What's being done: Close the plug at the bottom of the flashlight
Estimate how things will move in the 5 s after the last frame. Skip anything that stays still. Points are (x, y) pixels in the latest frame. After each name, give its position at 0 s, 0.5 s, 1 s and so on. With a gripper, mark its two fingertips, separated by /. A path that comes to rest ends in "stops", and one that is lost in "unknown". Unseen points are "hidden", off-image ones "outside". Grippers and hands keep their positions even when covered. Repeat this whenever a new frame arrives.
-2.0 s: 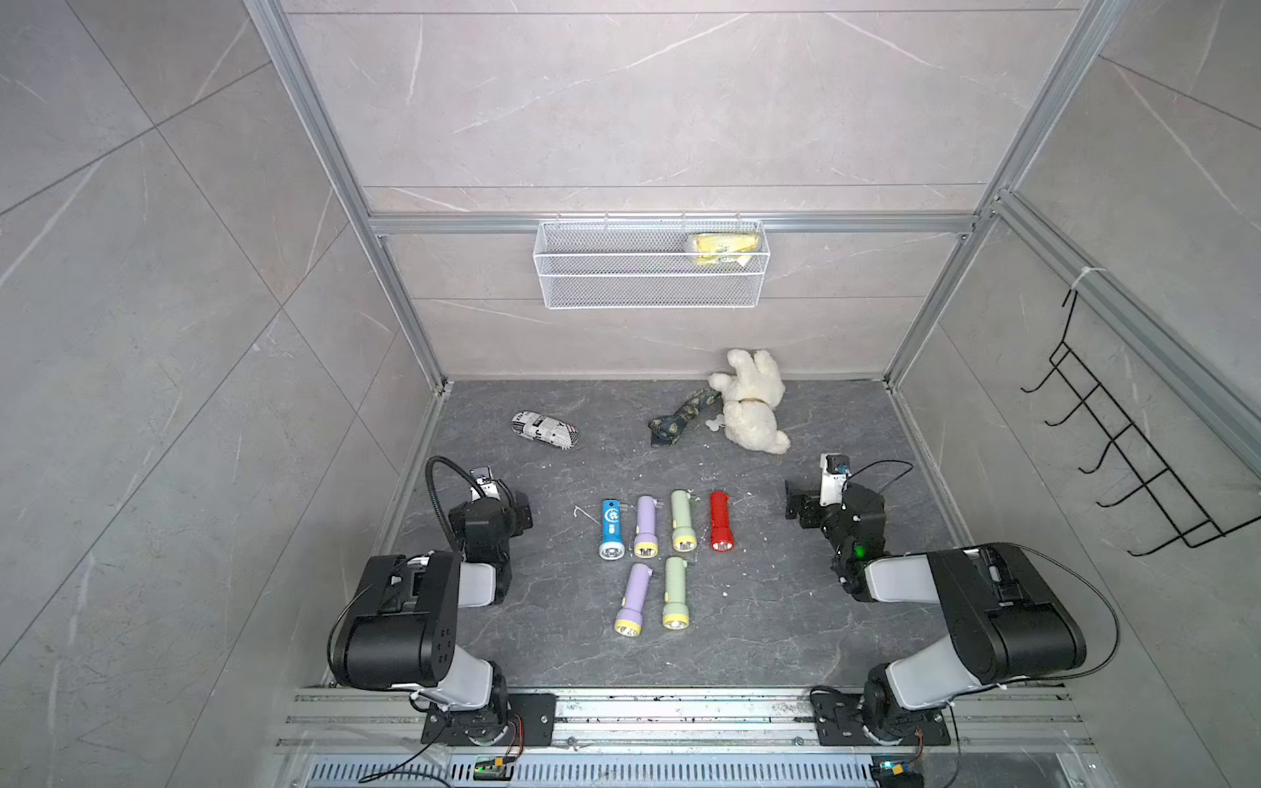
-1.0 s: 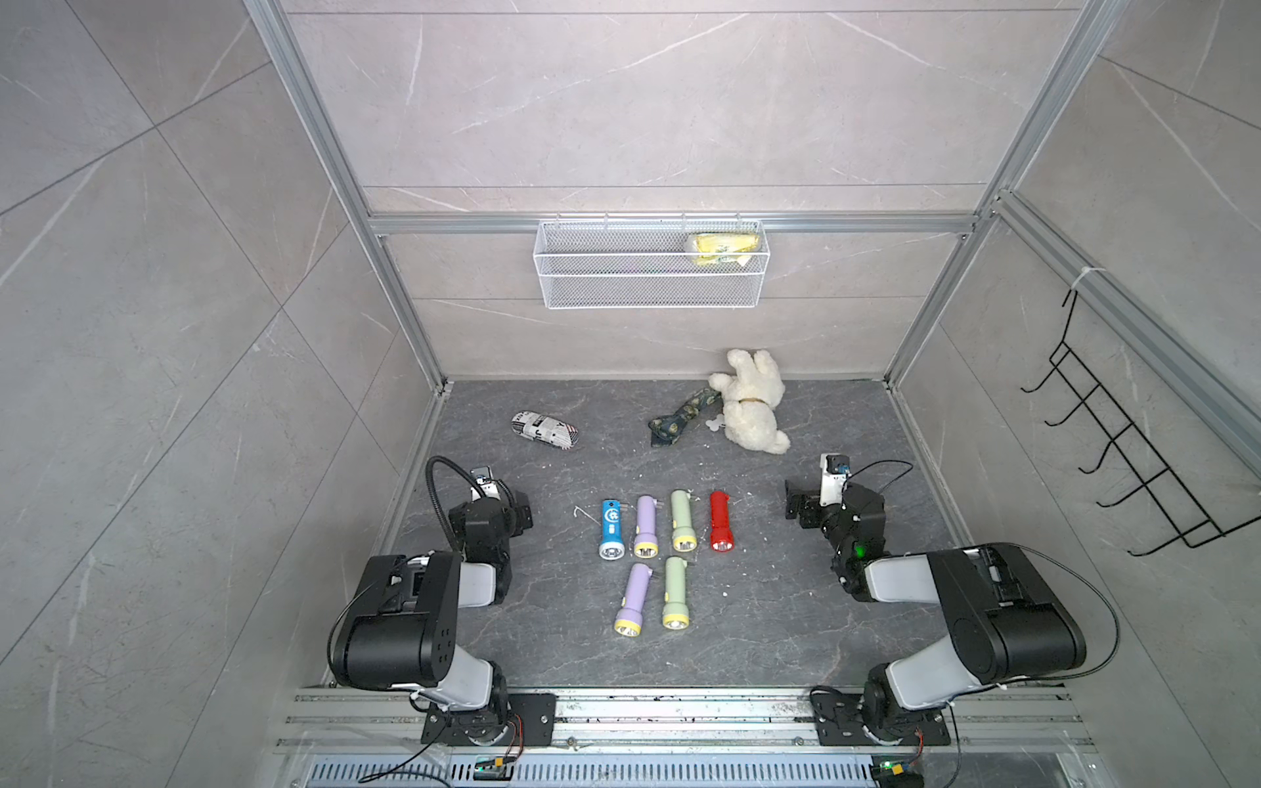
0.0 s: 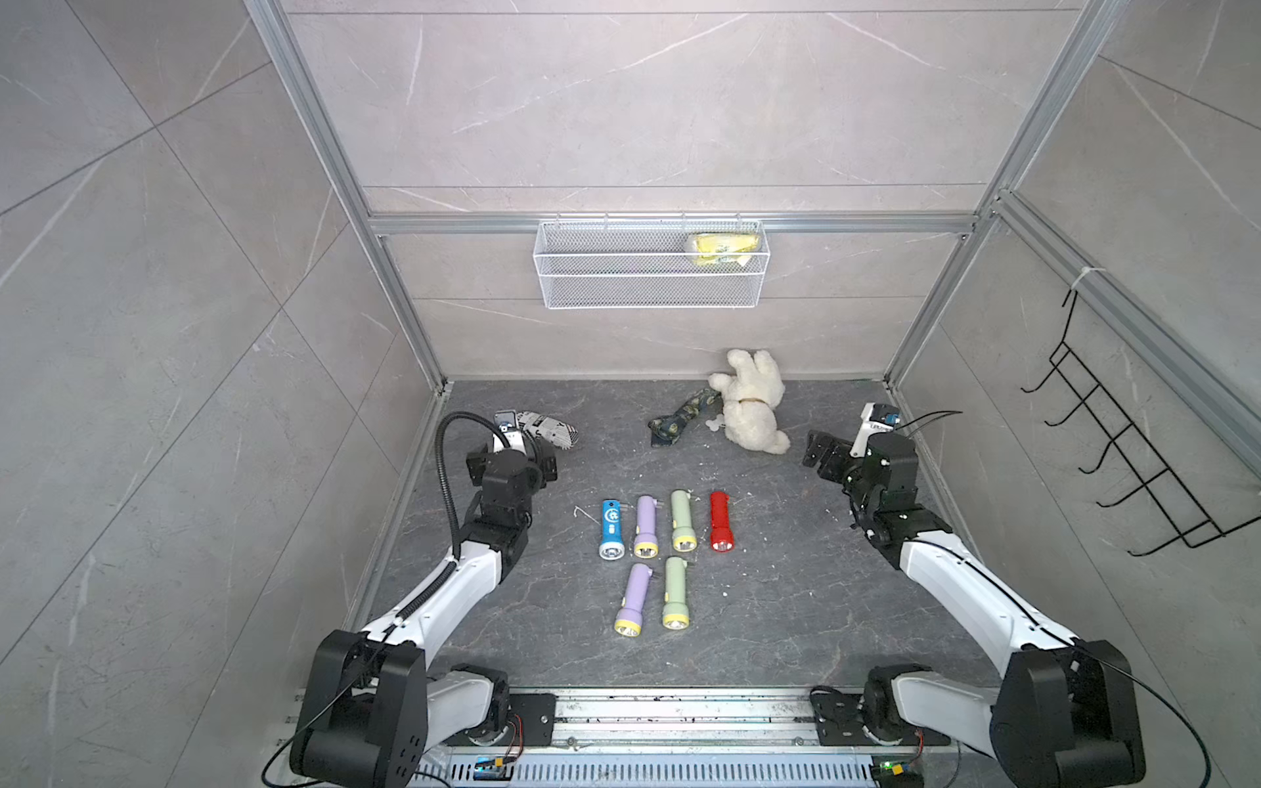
blue flashlight: (611, 528) (611, 528) (611, 528) (611, 528) (611, 528) hidden hidden (650, 473) (660, 475) stops
robot's left gripper: (487, 446)/(539, 441) (534, 486)/(578, 475) (595, 504)/(626, 500) (598, 522)/(628, 523) (603, 527)/(624, 528) (599, 522)/(615, 524) (613, 434)/(630, 441) (653, 460)/(665, 474) (666, 463)/(674, 478) stops
robot's right gripper: (811, 432)/(857, 447) (793, 474)/(835, 491) (787, 479)/(829, 495) (787, 482)/(829, 499) (786, 481)/(827, 498) (781, 482)/(822, 497) (752, 460)/(789, 465) (709, 453)/(731, 439) (689, 467)/(703, 448) (677, 457)/(687, 442) (672, 458)/(680, 445)

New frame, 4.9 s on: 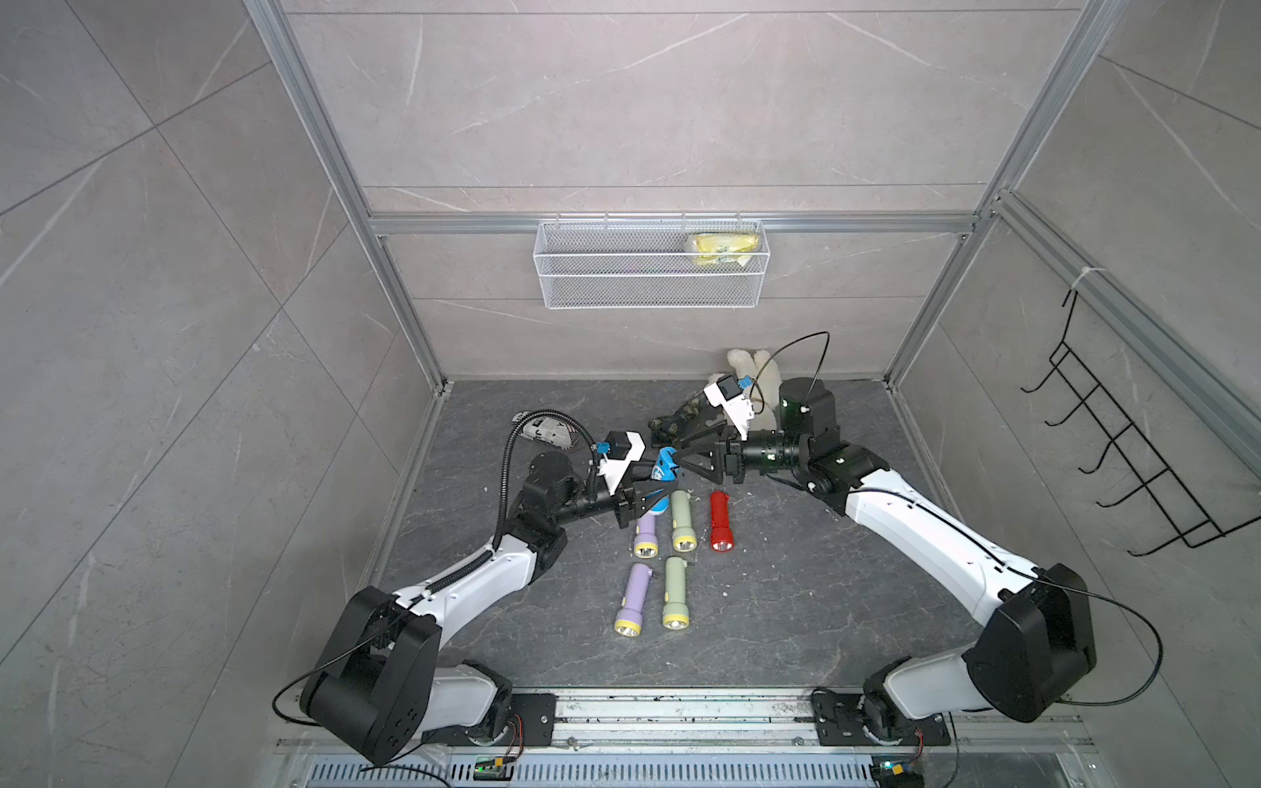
blue flashlight: (660, 481) (660, 485) (660, 489) (664, 497) (666, 499) (666, 498) (670, 485) (658, 483) (636, 471) (599, 494) (585, 514)
robot's left gripper: (669, 468)/(676, 484) (669, 474)/(676, 490) (669, 477)/(676, 494) (676, 485)/(680, 501) (677, 487)/(680, 503) (674, 486)/(679, 501) (677, 473)/(682, 493) (664, 472)/(672, 490) (638, 460)/(652, 471) (594, 487)/(611, 490) (581, 515)/(597, 515)
robot's right gripper: (673, 458)/(681, 444) (668, 459)/(673, 448) (664, 461)/(665, 452) (666, 463)/(666, 455) (665, 459)/(665, 457) (666, 456)/(667, 451) (689, 450)/(701, 447) (700, 456)/(731, 453) (705, 458)/(737, 456) (711, 458)/(745, 456) (715, 457)/(757, 454)

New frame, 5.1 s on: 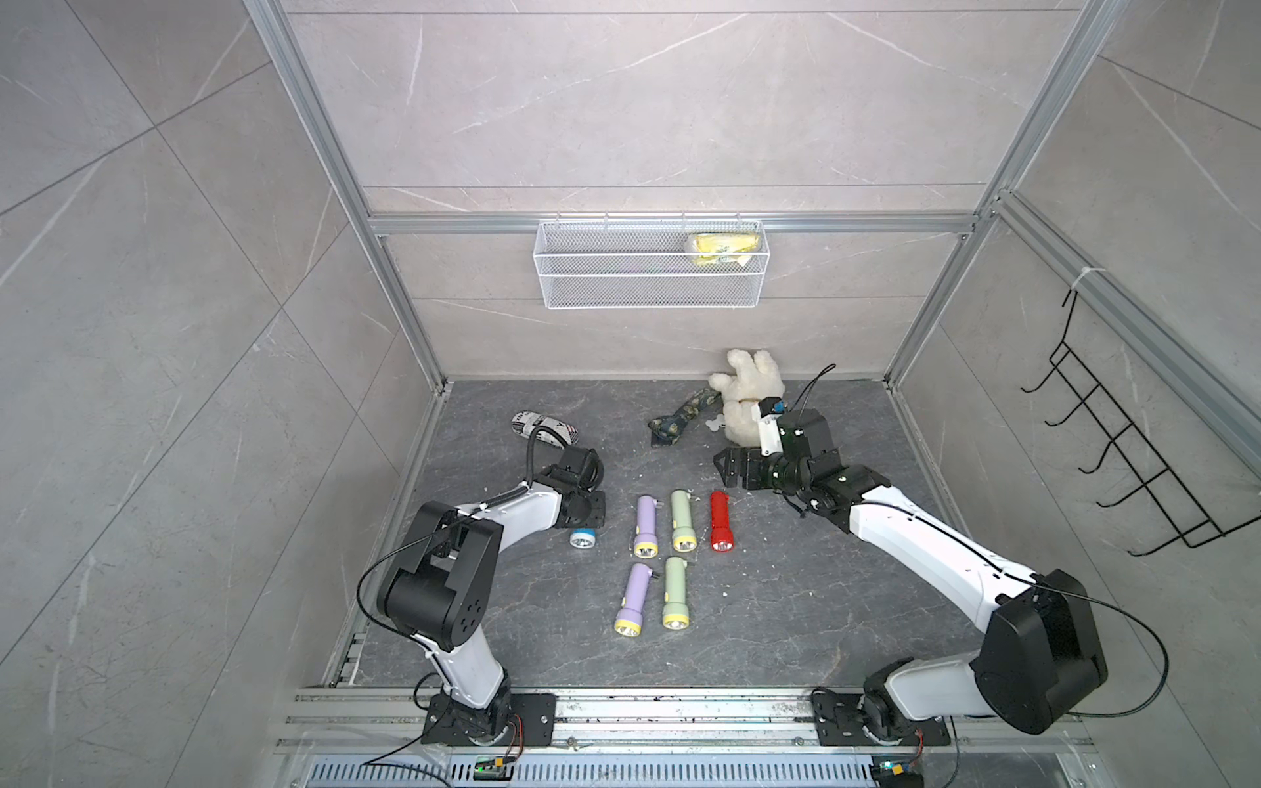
purple flashlight with yellow head: (646, 526) (646, 526) (646, 526) (646, 526) (646, 526) (646, 526) (644, 524) (641, 498) (649, 463) (648, 468) (665, 482)
robot's left gripper: (582, 515)/(598, 515) (578, 516)/(602, 516) (583, 498)/(611, 498) (626, 500)/(655, 501) (635, 514)/(663, 518) (633, 522)/(657, 526) (638, 519)/(655, 522) (640, 481)/(656, 486) (646, 442)/(663, 448) (651, 458)/(665, 466) (678, 473)/(686, 486)
robot's right gripper: (716, 459)/(758, 457) (715, 459)/(758, 457) (718, 466)/(760, 464) (726, 476)/(768, 475) (732, 476)/(775, 476) (732, 476)/(774, 476) (732, 477)/(774, 476) (729, 471)/(770, 470) (723, 453)/(762, 451) (711, 450)/(745, 444) (689, 458)/(706, 444)

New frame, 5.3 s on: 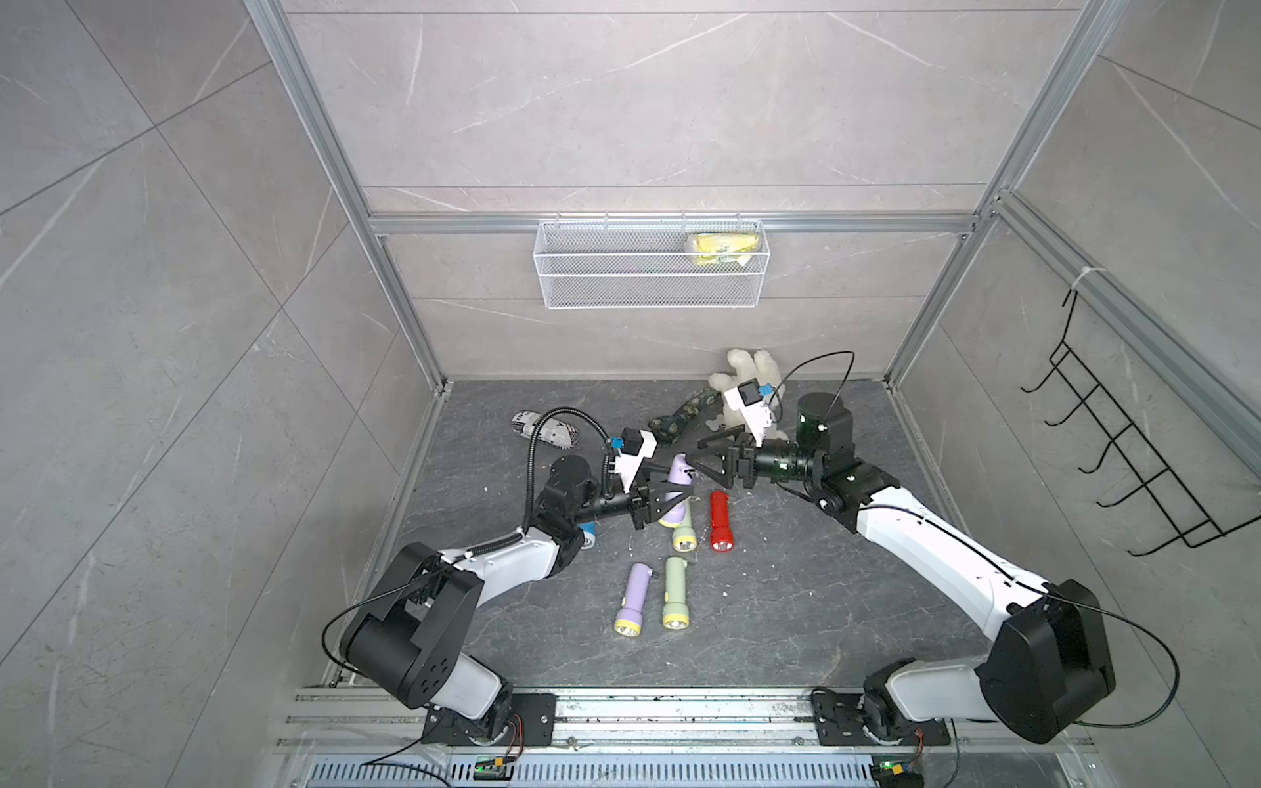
purple flashlight with yellow head: (676, 491) (676, 491) (675, 491) (674, 494) (674, 501) (672, 504) (671, 503) (673, 494) (685, 465) (684, 476) (682, 486)
robot's left gripper: (685, 477)/(692, 490) (686, 478)/(692, 491) (686, 479)/(692, 492) (688, 481)/(692, 493) (688, 487)/(691, 499) (687, 490)/(690, 502) (686, 490)/(689, 503) (684, 487)/(688, 500) (697, 440)/(697, 463) (698, 460)/(698, 479) (693, 476)/(694, 493)
robot's right gripper: (686, 458)/(698, 444) (684, 457)/(692, 446) (683, 461)/(689, 451) (678, 457)/(681, 448) (676, 463)/(678, 454) (675, 465)/(676, 457) (673, 468)/(676, 453) (672, 463)/(672, 457) (661, 499)/(662, 495) (678, 490)/(685, 485) (706, 469)/(716, 455)

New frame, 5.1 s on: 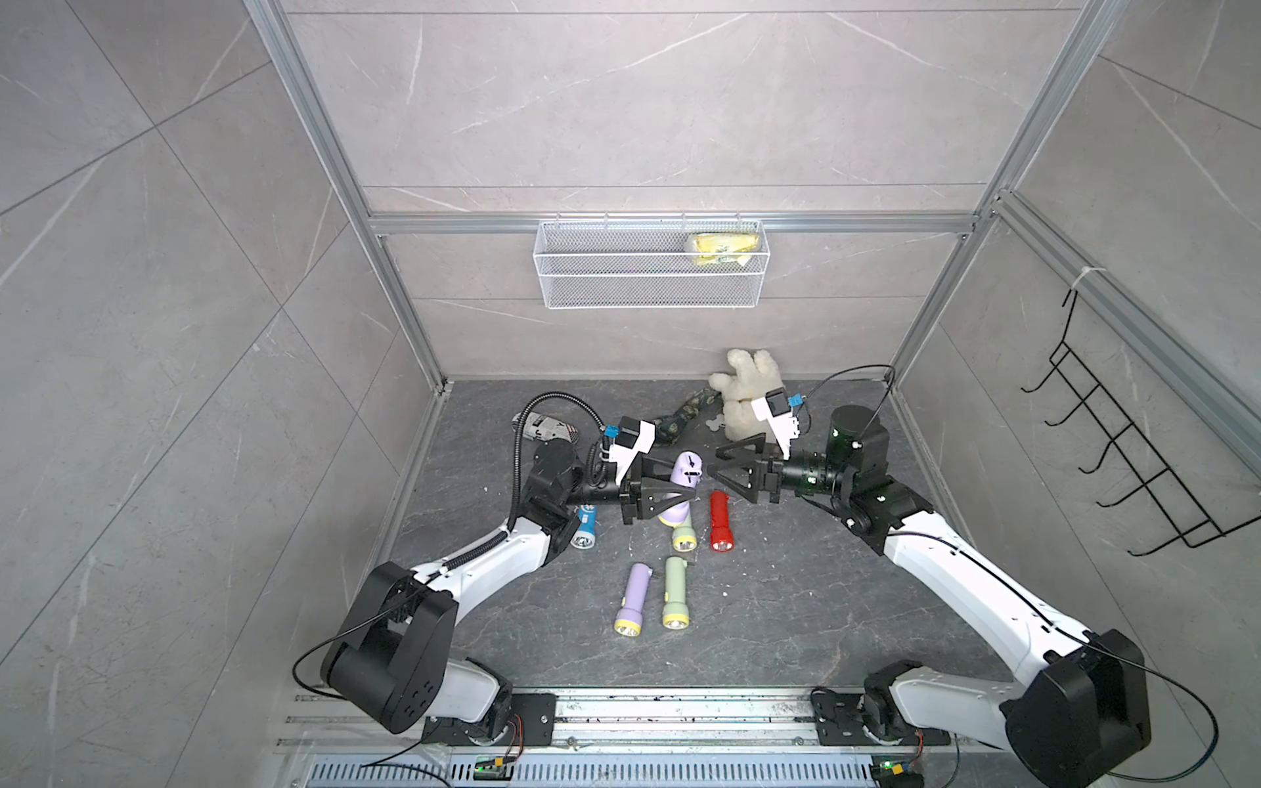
robot's right gripper: (708, 469)/(716, 452) (705, 459)/(705, 437) (691, 466)/(690, 445) (687, 459)/(686, 445) (684, 465)/(683, 451) (684, 462)/(682, 451) (679, 469)/(679, 458) stops

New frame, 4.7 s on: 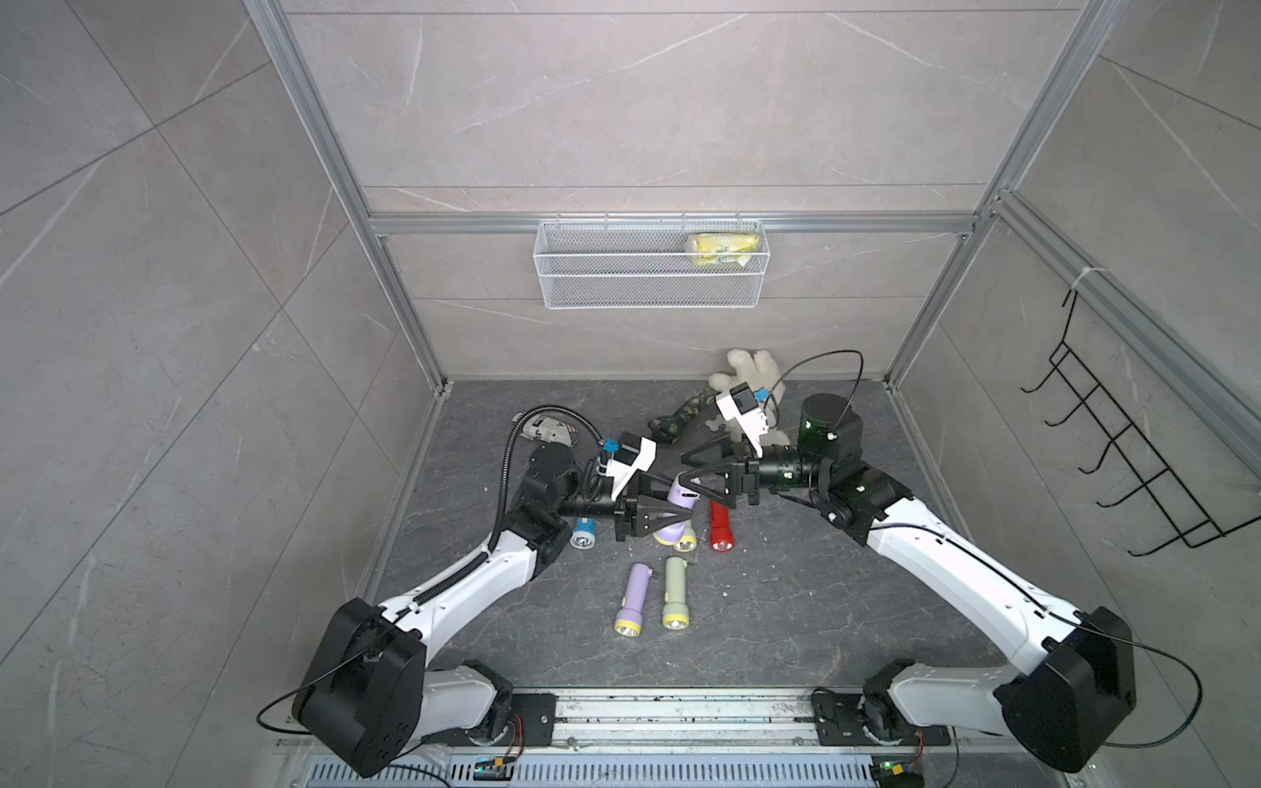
purple flashlight with yellow head: (676, 510) (670, 504) (678, 494) (662, 490) (640, 487) (635, 505) (630, 510) stops
robot's left gripper: (690, 492)/(690, 511) (686, 490)/(687, 507) (689, 476)/(690, 499) (686, 469)/(695, 489) (640, 473)/(657, 480) (637, 491)/(654, 494) (619, 502)/(636, 503) (620, 506)/(636, 507) (620, 484)/(651, 485) (660, 491)/(691, 492) (672, 515)/(698, 517)
robot's right gripper: (679, 481)/(681, 460) (671, 464)/(671, 459) (672, 482)/(674, 480) (695, 476)/(704, 473) (717, 464)/(758, 461) (725, 470)/(769, 468) (736, 469)/(781, 469) (736, 473)/(781, 473) (735, 472)/(778, 472) (747, 472)/(789, 474) (750, 470)/(792, 473)

